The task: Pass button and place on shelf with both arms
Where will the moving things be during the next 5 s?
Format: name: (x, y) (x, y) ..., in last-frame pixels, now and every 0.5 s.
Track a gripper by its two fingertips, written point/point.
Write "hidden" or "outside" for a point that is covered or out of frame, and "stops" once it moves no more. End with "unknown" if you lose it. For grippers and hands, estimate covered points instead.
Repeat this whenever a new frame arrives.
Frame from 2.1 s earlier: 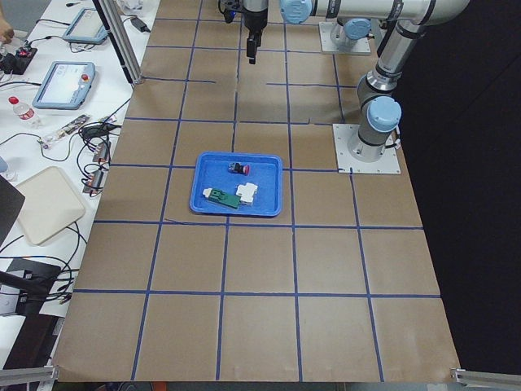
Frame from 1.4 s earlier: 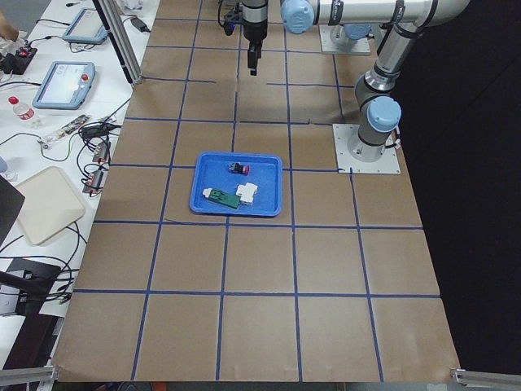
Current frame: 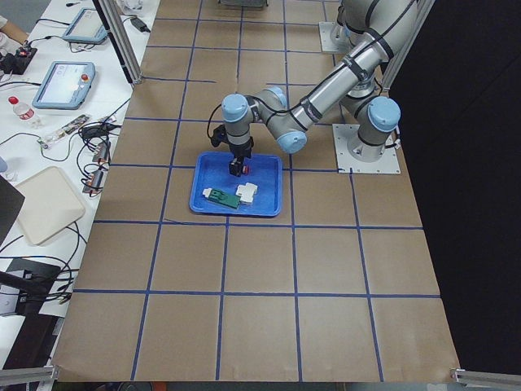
red and black push button: (239, 169) (239, 169) (239, 169) (236, 146) (231, 116) (227, 87) (235, 52) (241, 25) (244, 13) (246, 5) (247, 4)
robot's left gripper: (240, 176)/(249, 159) (240, 178)/(251, 162) (242, 177)/(250, 165) (241, 173)/(247, 166) (227, 145)/(235, 141) (224, 95)/(233, 94) (235, 55)/(244, 56) (239, 24)/(248, 25) (244, 13)/(253, 14) stops

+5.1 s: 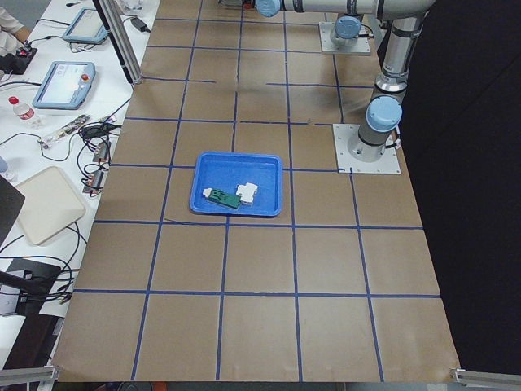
robot's left gripper: (244, 8)/(252, 10) (244, 8)/(252, 9) (243, 7)/(252, 9) (243, 7)/(252, 9) (243, 8)/(252, 9) (243, 8)/(251, 10) (243, 9)/(251, 10) (239, 7)/(256, 10) (237, 7)/(257, 10) (234, 18)/(255, 17) (229, 40)/(251, 36)
robot's right gripper: outside outside outside outside outside/(255, 1) (243, 1)/(252, 3) (243, 1)/(253, 3) (243, 1)/(253, 2) (242, 0)/(252, 2) outside/(252, 1) outside

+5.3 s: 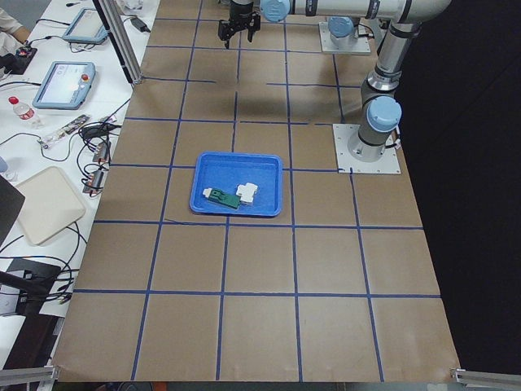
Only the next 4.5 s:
robot's left gripper: (229, 50)/(249, 44) (229, 58)/(246, 48) (233, 63)/(242, 50) (242, 62)/(244, 47) (249, 60)/(246, 43) (255, 61)/(252, 45) (251, 62)/(249, 46) (247, 64)/(244, 48) stops

